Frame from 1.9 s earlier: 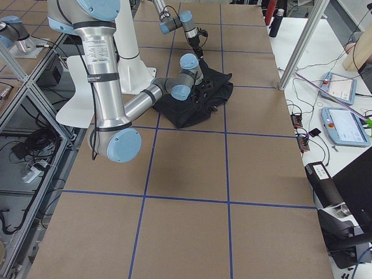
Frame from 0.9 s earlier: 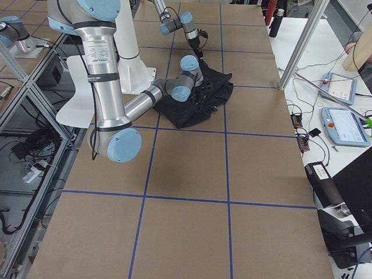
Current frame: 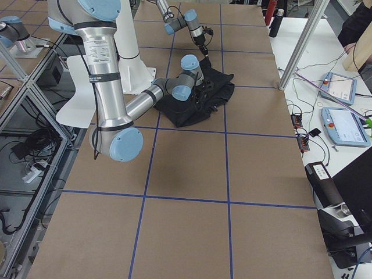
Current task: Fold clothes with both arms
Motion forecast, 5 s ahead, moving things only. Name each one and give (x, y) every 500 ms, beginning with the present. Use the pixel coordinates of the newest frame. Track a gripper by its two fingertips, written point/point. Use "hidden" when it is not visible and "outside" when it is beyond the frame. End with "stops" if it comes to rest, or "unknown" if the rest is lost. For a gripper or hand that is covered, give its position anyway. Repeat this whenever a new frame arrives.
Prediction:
black t-shirt: (196, 95) (206, 92) (216, 89) (221, 87) (220, 87) (220, 87) (220, 87) (220, 87) (220, 87) (220, 87) (216, 89)
robot's left gripper: (209, 59)/(209, 59) (235, 57)/(235, 57) (255, 63)/(255, 63) (256, 64)/(257, 65) (242, 56)/(245, 58) (237, 53)/(239, 55) stops
robot's right gripper: (208, 91)/(200, 102) (210, 89)/(202, 100) (212, 89)/(203, 101) (208, 87)/(201, 99) (194, 81)/(191, 92) (184, 87)/(185, 92) (181, 90)/(183, 93) (180, 92)/(181, 94) (181, 94)/(181, 94) (182, 96)/(182, 96) (177, 100)/(177, 100)

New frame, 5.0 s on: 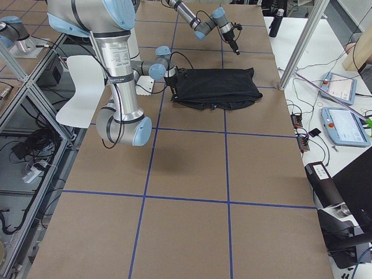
robot's left gripper: (235, 52)/(238, 54) (235, 52)/(238, 54) (235, 52)/(238, 54) (235, 52)/(238, 54) (235, 52)/(238, 54) (235, 52)/(238, 54) (235, 52)/(238, 54) (235, 52)/(238, 54) (235, 52)/(238, 54) (221, 53)/(225, 51) (195, 56)/(200, 53)
robot's right gripper: (177, 100)/(177, 100) (177, 97)/(177, 100) (182, 92)/(178, 98) (186, 95)/(181, 101) (187, 98)/(182, 104) (186, 98)/(182, 104) (186, 98)/(182, 104) (184, 101)/(183, 102) (183, 99)/(183, 100) (179, 95)/(178, 96) (172, 95)/(172, 96)

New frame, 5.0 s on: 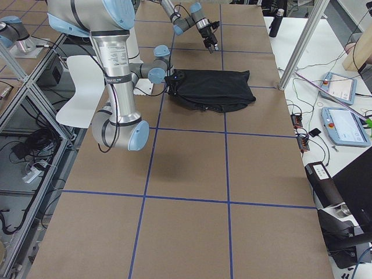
black t-shirt: (211, 90) (207, 91) (206, 91) (206, 91) (206, 91) (208, 91) (212, 92) (216, 92) (220, 93) (224, 94) (228, 95)
robot's left gripper: (194, 56)/(199, 53) (176, 63)/(183, 62) (165, 69)/(172, 68) (164, 70)/(170, 70) (167, 69)/(168, 69) (167, 63)/(167, 63) (180, 59)/(180, 59) (195, 60)/(196, 60) (214, 56)/(214, 56) (224, 59)/(224, 59) (235, 63)/(235, 63)
robot's right gripper: (172, 95)/(172, 96) (170, 96)/(170, 96) (170, 96)/(169, 96) (169, 96)/(169, 96) (169, 95)/(169, 96) (170, 92)/(170, 92) (181, 88)/(181, 88) (198, 88)/(197, 88) (215, 93)/(214, 93) (226, 94)/(225, 95) (237, 100)/(236, 100)

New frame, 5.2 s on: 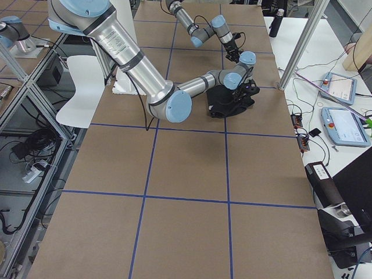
robot's left gripper: (240, 65)/(241, 64) (245, 60)/(254, 58) (240, 51)/(250, 49) (239, 40)/(248, 37) (239, 39)/(247, 37) (239, 39)/(247, 37) (238, 38)/(247, 37) (236, 32)/(241, 32) (232, 14)/(232, 17) outside outside
robot's right gripper: (242, 100)/(241, 101) (259, 92)/(247, 97) (242, 78)/(231, 87) (227, 78)/(219, 85) (227, 83)/(227, 83) (247, 80)/(247, 80) (263, 90)/(263, 90) (266, 116)/(266, 116) (260, 163)/(260, 163) (237, 179)/(239, 193) (213, 172)/(217, 191)

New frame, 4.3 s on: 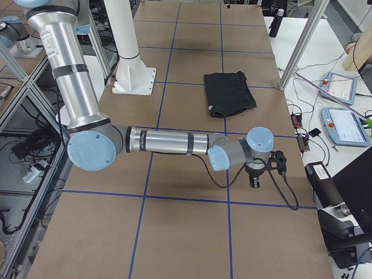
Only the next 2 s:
long reacher grabber tool: (331, 97) (331, 100) (331, 103) (329, 105) (313, 104)
robot's left gripper: (229, 0)/(227, 5) outside outside stops
robot's right gripper: (249, 178)/(250, 187) (217, 175)/(220, 194) (215, 169)/(219, 188) (213, 167)/(218, 186) (215, 162)/(221, 181)

